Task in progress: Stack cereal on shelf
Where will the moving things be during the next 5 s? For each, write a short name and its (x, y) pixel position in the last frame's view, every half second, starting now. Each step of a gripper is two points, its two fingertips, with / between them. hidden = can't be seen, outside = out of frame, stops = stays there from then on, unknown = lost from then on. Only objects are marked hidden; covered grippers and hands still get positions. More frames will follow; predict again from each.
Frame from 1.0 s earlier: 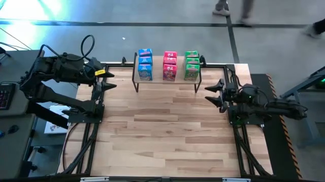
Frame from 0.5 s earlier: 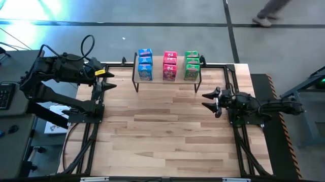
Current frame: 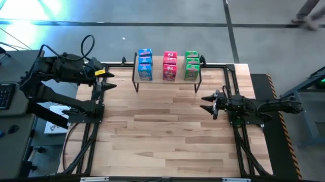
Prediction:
robot's left gripper: (114, 76)/(117, 86) (114, 76)/(117, 86) (114, 76)/(117, 85) (118, 74)/(120, 83) (134, 79)/(134, 90) (133, 85)/(133, 96) (128, 91)/(128, 101) (129, 95)/(129, 105) stops

